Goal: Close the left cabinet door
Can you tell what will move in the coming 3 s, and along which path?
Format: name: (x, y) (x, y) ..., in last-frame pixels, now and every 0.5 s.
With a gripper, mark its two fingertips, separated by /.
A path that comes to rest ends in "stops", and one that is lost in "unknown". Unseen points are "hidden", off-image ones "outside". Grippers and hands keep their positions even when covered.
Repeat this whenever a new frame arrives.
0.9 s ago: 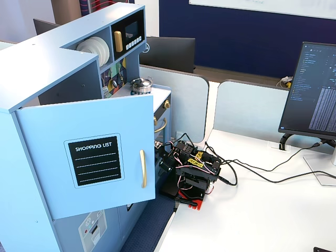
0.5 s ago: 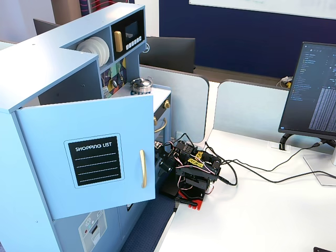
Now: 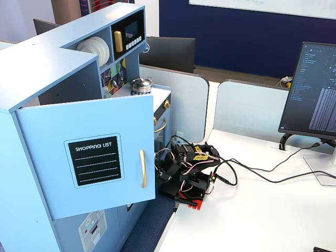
light blue cabinet door with shopping list: (92, 154) (92, 154) (92, 154) (92, 153) (87, 149) (79, 144) (70, 139)
black robot gripper: (138, 187)/(142, 191) (166, 205)/(173, 209) (172, 222)/(180, 226) (155, 225)/(163, 229) (142, 215)/(149, 219) (136, 202)/(140, 205) (129, 188)/(132, 191)

